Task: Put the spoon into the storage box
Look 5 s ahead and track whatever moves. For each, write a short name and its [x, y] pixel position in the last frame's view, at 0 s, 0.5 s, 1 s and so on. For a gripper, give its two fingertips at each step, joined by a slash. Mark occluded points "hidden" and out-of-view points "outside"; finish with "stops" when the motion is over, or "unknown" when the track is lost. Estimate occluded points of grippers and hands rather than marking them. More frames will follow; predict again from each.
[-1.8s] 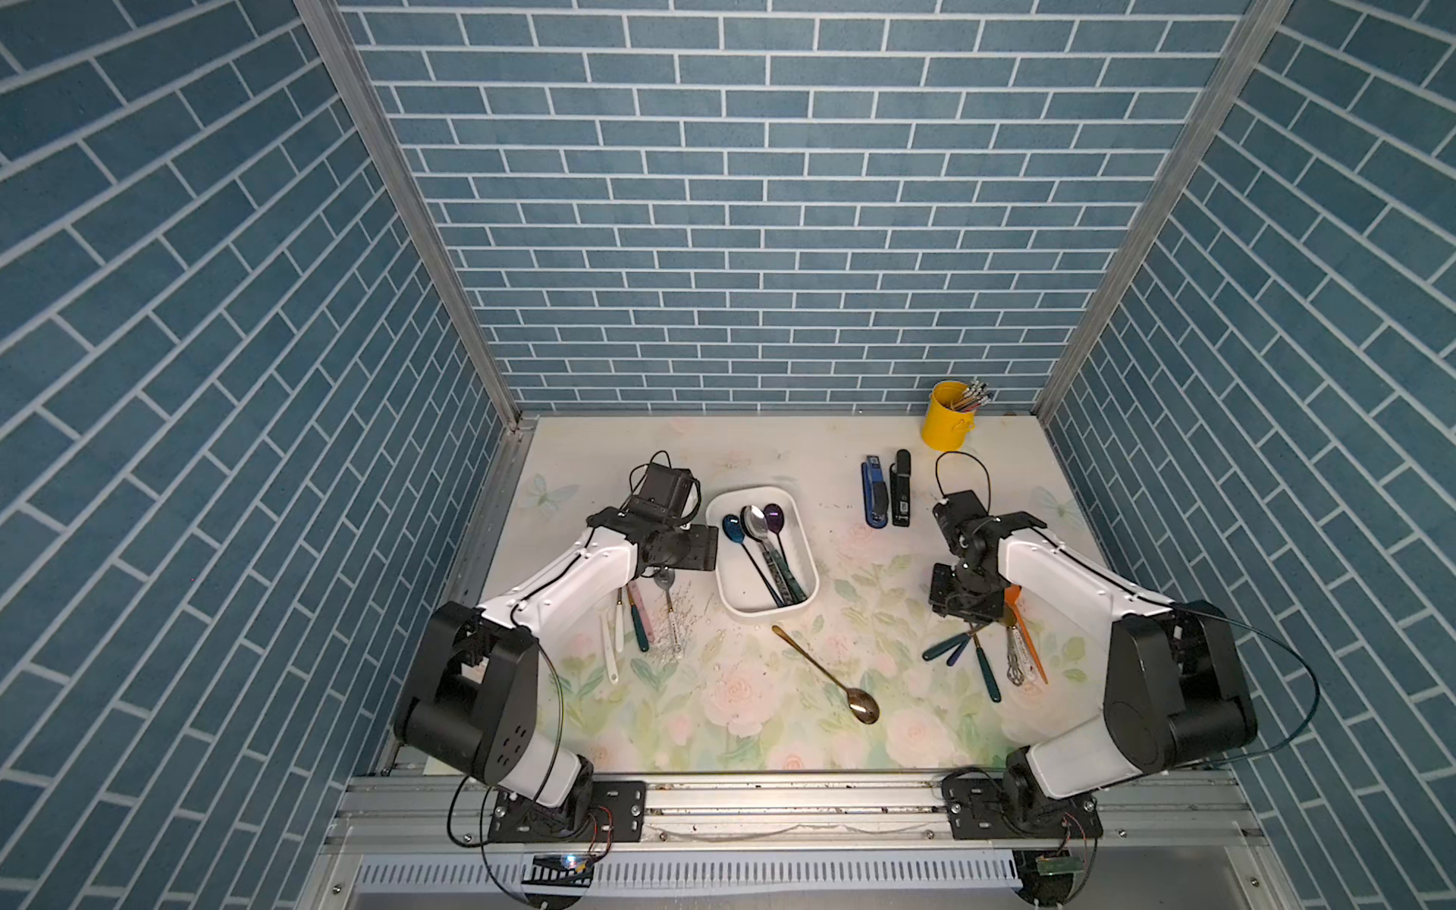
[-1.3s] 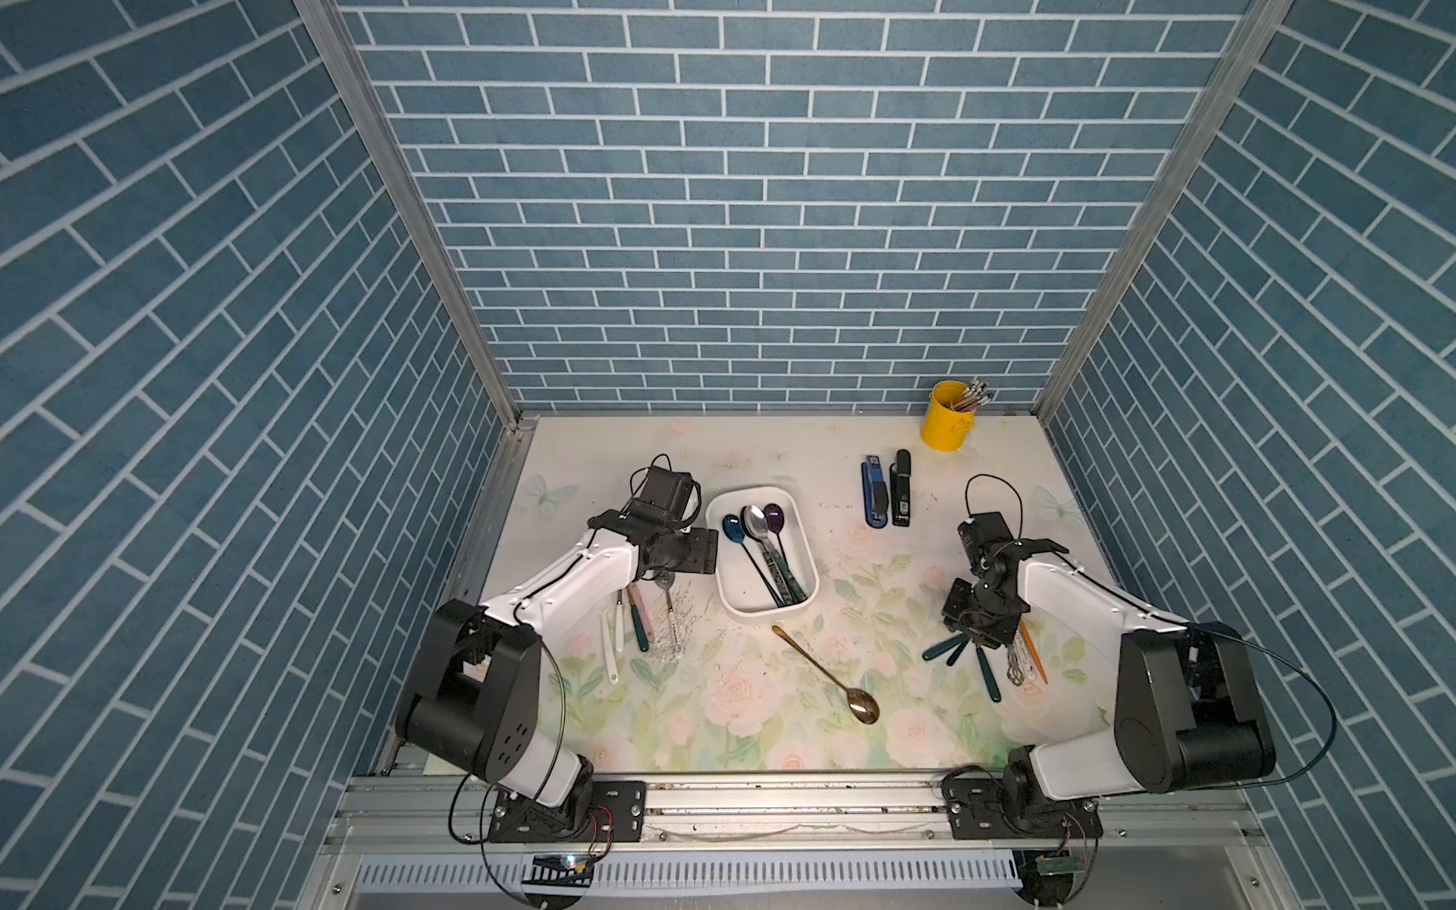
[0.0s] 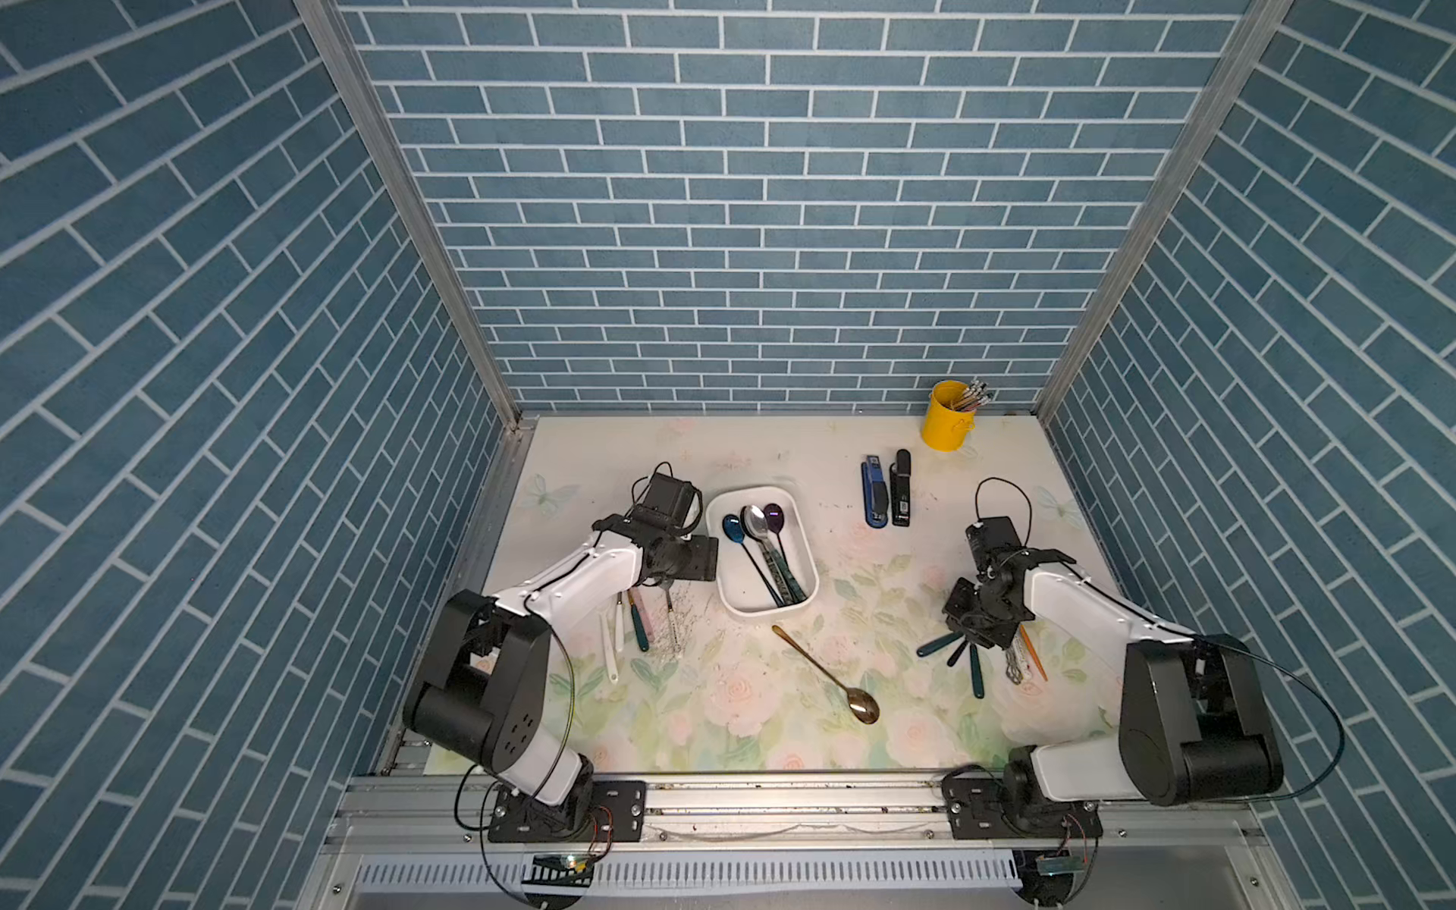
gold spoon with green handle: [967, 626] [967, 626] [965, 621] [955, 619] [939, 623] [881, 567] [796, 516] [773, 536] [777, 556] stops
robot's left gripper: [673, 561]/[715, 563] [674, 561]/[716, 563] [674, 561]/[716, 563] [675, 562]/[716, 564] [680, 564]/[721, 564] [671, 562]/[711, 556] [646, 585]/[684, 570] [641, 590]/[680, 575] [641, 591]/[680, 576] [640, 589]/[679, 574] [654, 561]/[695, 552]
robot's right gripper: [952, 627]/[966, 636] [949, 629]/[965, 640] [945, 628]/[956, 636] [945, 630]/[951, 635] [930, 635]/[936, 640] [887, 564]/[893, 567] [787, 523]/[793, 523] [767, 546]/[773, 546] [773, 567]/[779, 566] [772, 567]/[780, 566] [770, 534]/[786, 532]

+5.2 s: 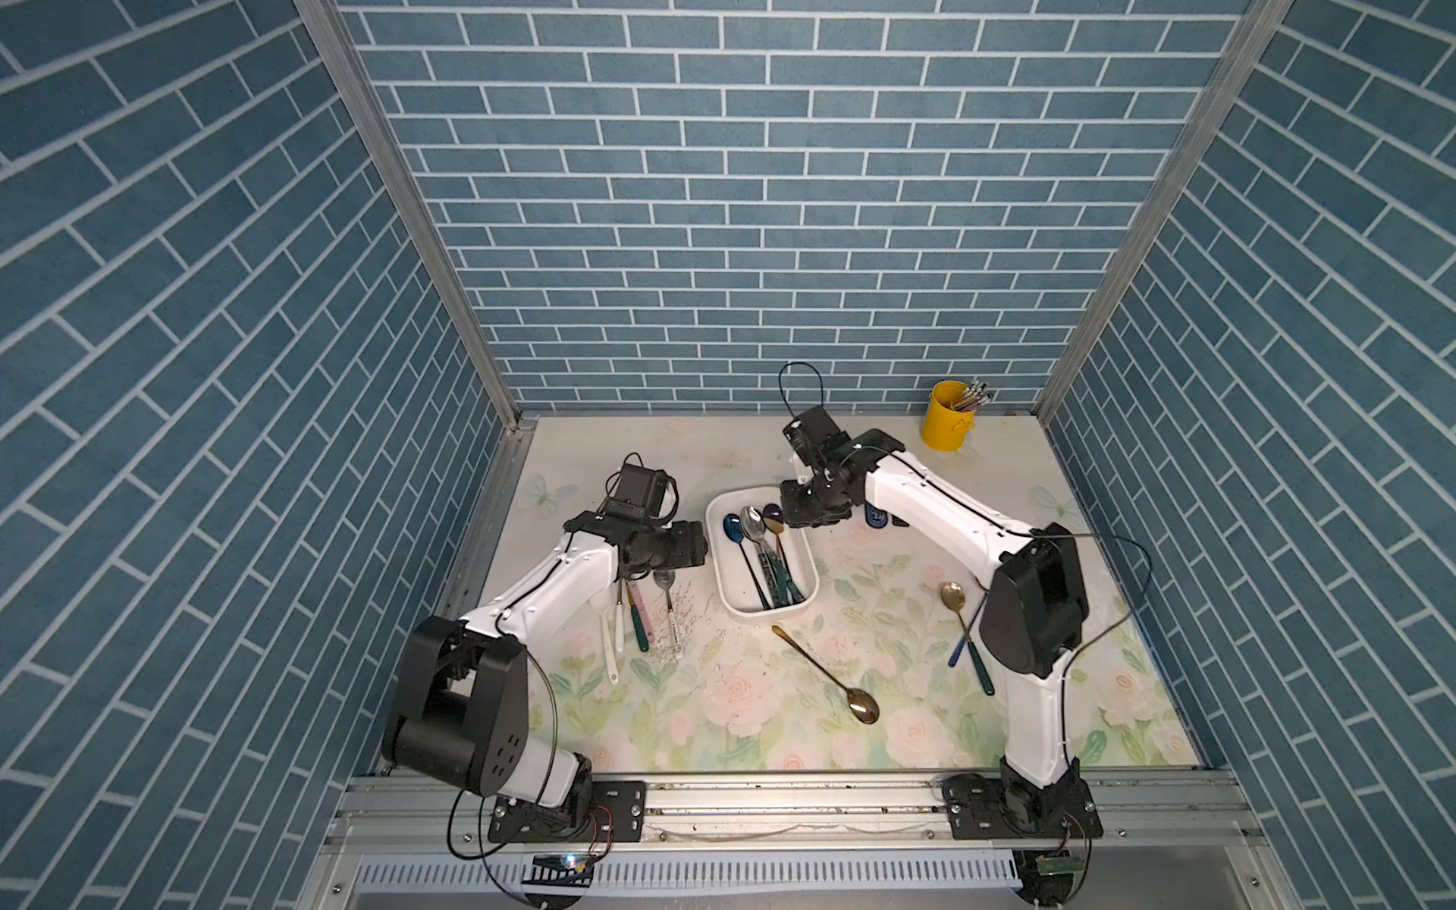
gold spoon with green handle: [969, 637] [969, 637] [969, 637] [969, 637] [967, 637] [961, 637] [947, 604] [859, 538] [770, 527] [756, 545] [760, 564]
robot's left gripper: [665, 553]/[706, 548] [680, 544]/[721, 544] [680, 546]/[722, 546] [680, 547]/[722, 547] [680, 547]/[722, 546] [681, 545]/[722, 544] [676, 548]/[718, 545] [653, 578]/[693, 565] [645, 596]/[685, 582] stops
robot's right gripper: [788, 518]/[805, 517] [906, 587]/[928, 590] [946, 633]/[971, 638] [964, 646]/[989, 652] [963, 651]/[983, 655] [959, 650]/[968, 652] [946, 630]/[953, 631] [864, 547]/[871, 546] [754, 536]/[759, 534] [752, 557]/[758, 556] [757, 578]/[763, 577]

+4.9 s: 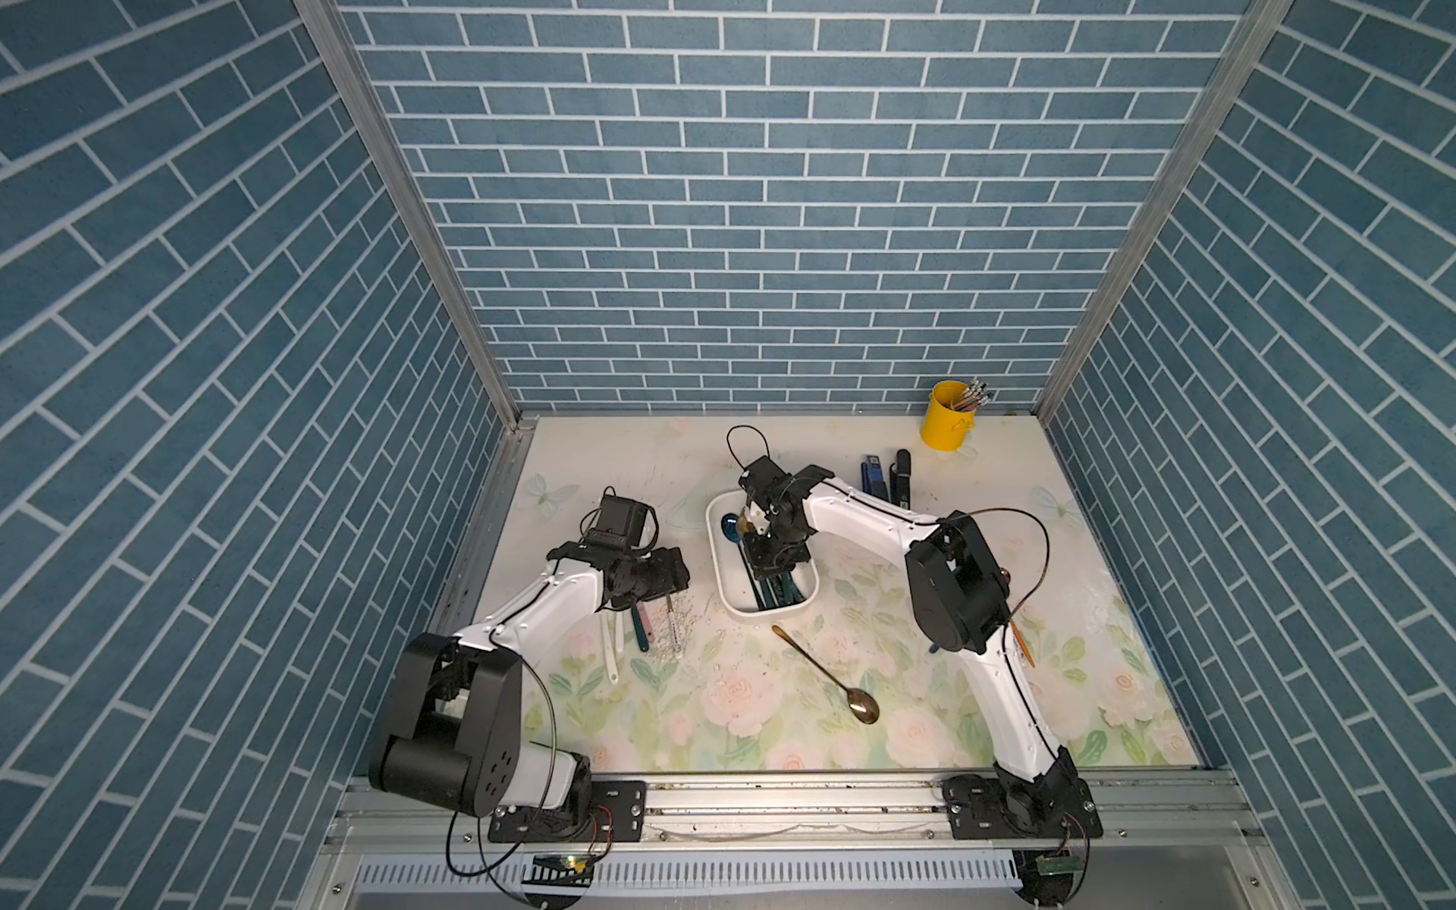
ornate silver spoon: hidden hidden hidden hidden [996, 614] [996, 614] [996, 614] [995, 612] [990, 605] [987, 603] [969, 596]
iridescent blue-purple spoon: [967, 610] [967, 610] [967, 610] [967, 610] [967, 610] [967, 610] [967, 610] [966, 608] [965, 603] [962, 601] [949, 582]
robot's left gripper: [648, 589]/[688, 576] [649, 577]/[690, 565] [677, 554]/[718, 551] [695, 553]/[737, 556] stops
robot's right gripper: [756, 576]/[762, 575] [753, 572]/[764, 570] [763, 527]/[777, 526] [903, 569]/[919, 573] [965, 589]/[983, 596] [1004, 598]/[1023, 605] [1002, 604]/[1020, 610] [1002, 603]/[1020, 609] [990, 595]/[1004, 600] [987, 594]/[999, 598] [983, 596]/[988, 597]

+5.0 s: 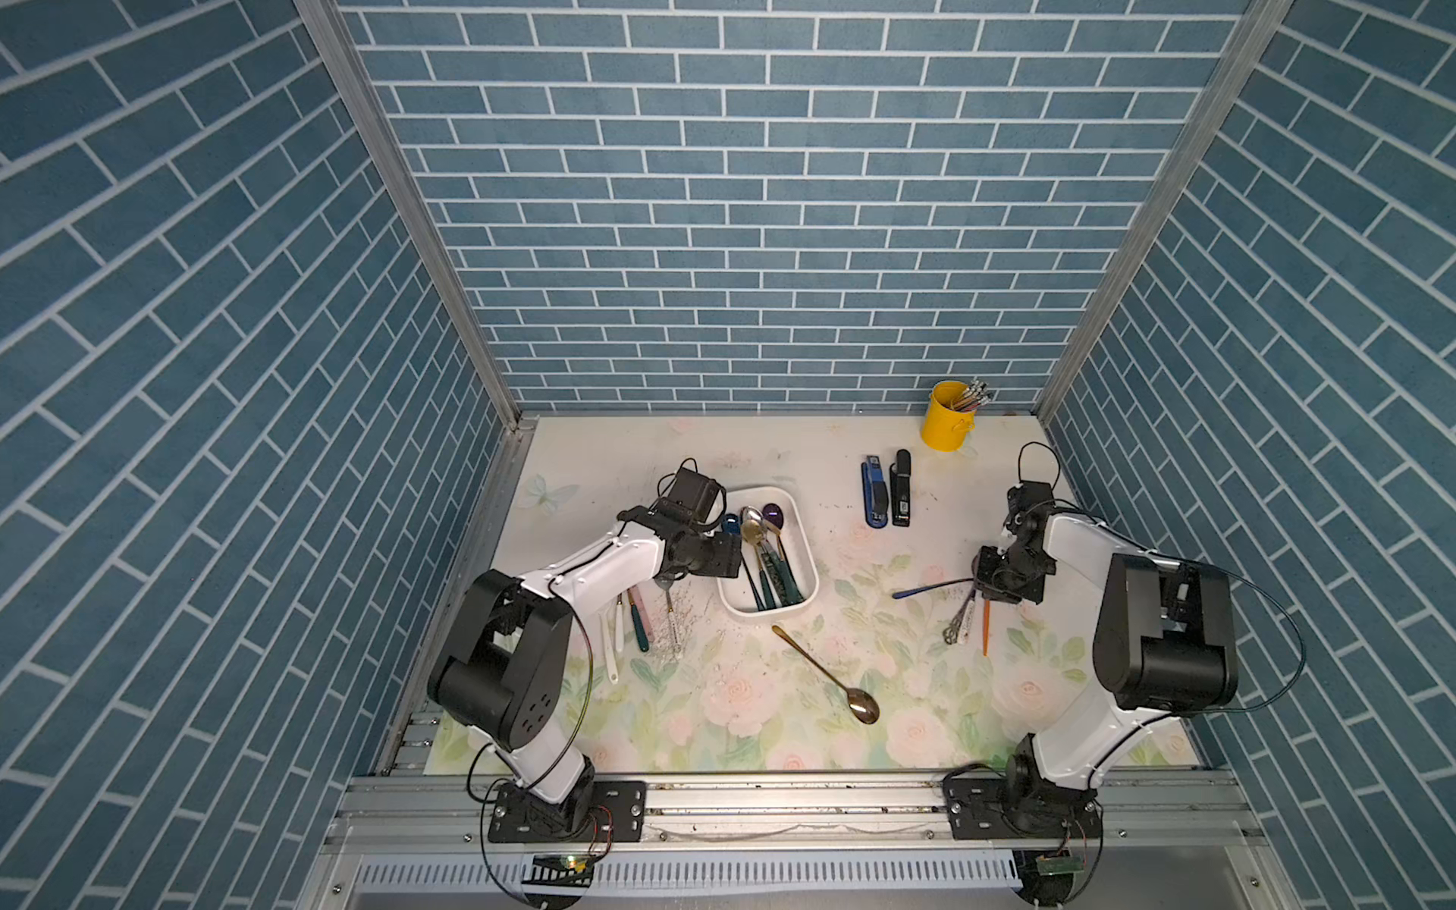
orange spoon: [985, 601] [985, 601] [945, 580] [841, 545] [768, 541] [760, 560] stops
robot's left gripper: [699, 559]/[740, 561] [693, 552]/[734, 552] [668, 555]/[708, 549] [644, 579]/[684, 567] [641, 586]/[680, 573] [640, 585]/[680, 572] [639, 573]/[680, 561] [672, 545]/[716, 543] [684, 545]/[727, 546] stops
robot's right gripper: [983, 596]/[988, 597] [983, 597]/[986, 598] [951, 572]/[954, 572] [830, 528]/[833, 528] [761, 534]/[763, 534] [755, 552]/[757, 552] [753, 549]/[767, 547] [877, 508]/[896, 511] [948, 598]/[967, 604] [964, 606]/[983, 613] [966, 618]/[978, 623]

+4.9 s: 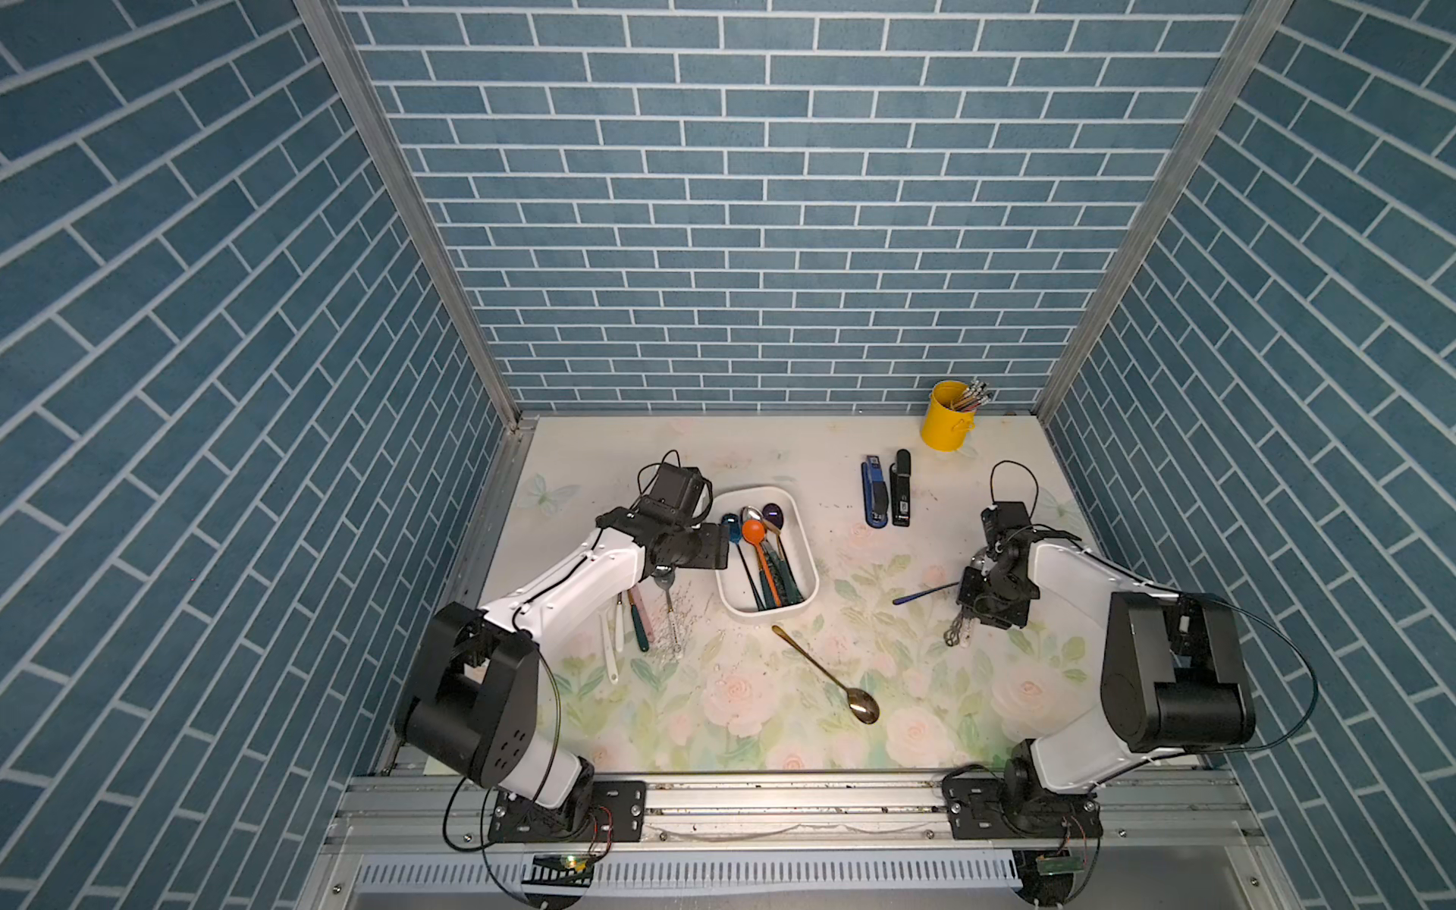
white-handled spoon: [976, 596] [976, 594] [979, 552] [922, 506] [791, 513] [785, 538] [787, 548] stops
robot's left gripper: [684, 547]/[727, 549] [684, 551]/[727, 553] [680, 544]/[724, 542] [630, 570]/[671, 554] [617, 581]/[657, 562] [620, 583]/[660, 564] [623, 584]/[662, 565] [640, 571]/[681, 558] [675, 552]/[719, 551] stops
robot's right gripper: [966, 615]/[981, 621] [968, 617]/[974, 620] [982, 571]/[989, 573] [919, 519]/[926, 520] [784, 522]/[790, 521] [783, 558]/[789, 557] [782, 562]/[788, 562] [777, 553]/[791, 551] [892, 533]/[909, 536] [947, 591]/[966, 599] [960, 592]/[977, 599]

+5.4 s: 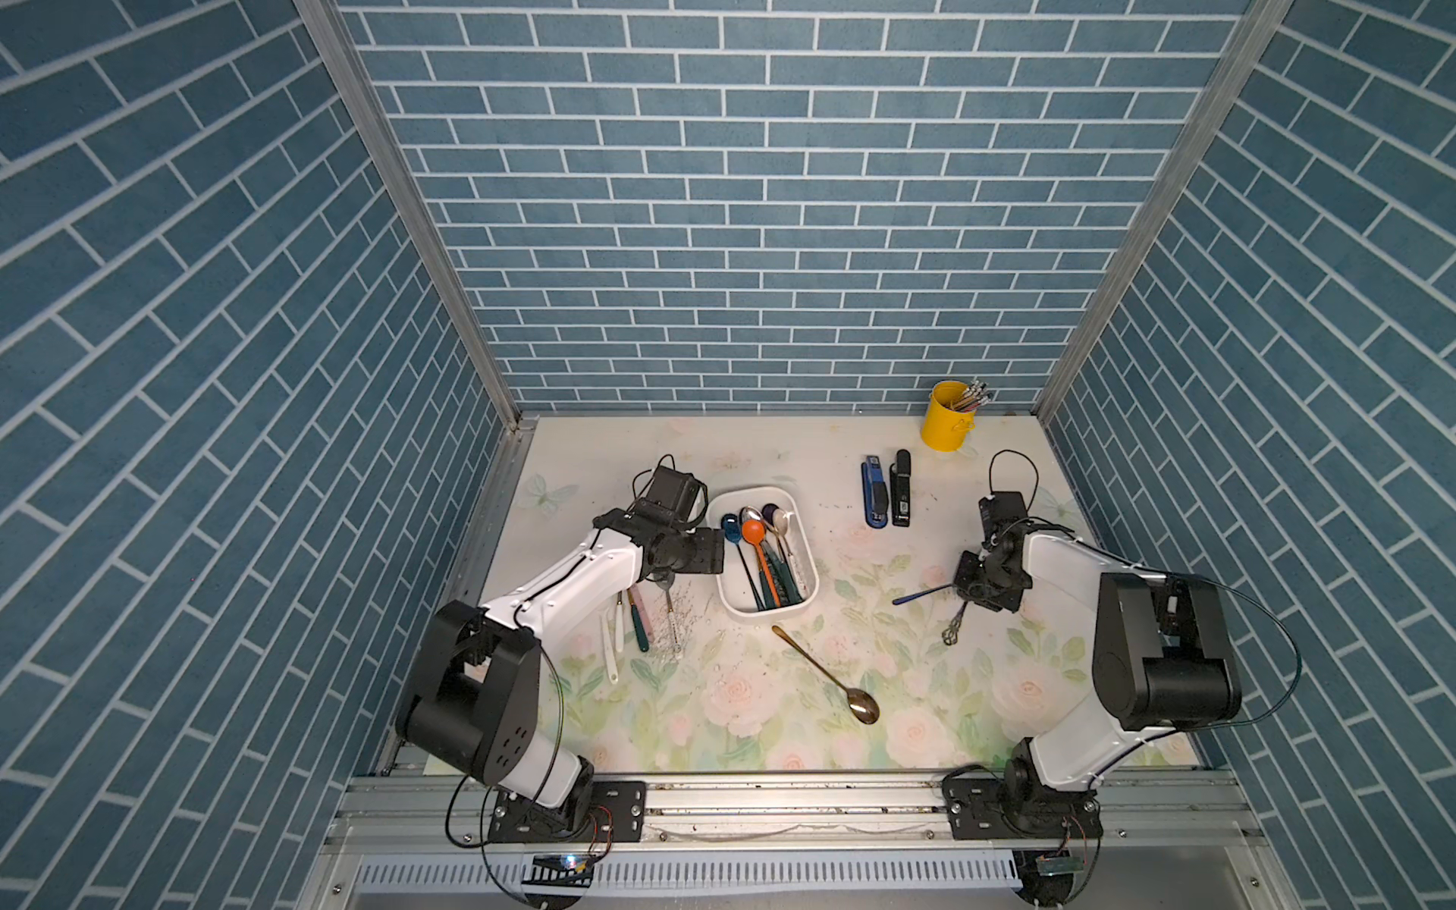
ornate silver spoon: [969, 596] [971, 596] [967, 575] [898, 516] [800, 515] [783, 543] stops
robot's left gripper: [679, 555]/[723, 555] [677, 555]/[721, 555] [672, 554]/[716, 552] [635, 585]/[676, 570] [623, 599]/[664, 581] [622, 604]/[662, 586] [622, 604]/[662, 586] [624, 586]/[665, 571] [635, 568]/[678, 557] stops
robot's right gripper: [964, 596]/[975, 601] [968, 594]/[971, 595] [978, 573]/[981, 574] [888, 509]/[891, 509] [794, 509]/[796, 508] [775, 545]/[777, 545] [772, 550]/[780, 549] [786, 526]/[803, 525] [905, 550]/[923, 556] [943, 572]/[958, 585] [952, 579]/[967, 593]

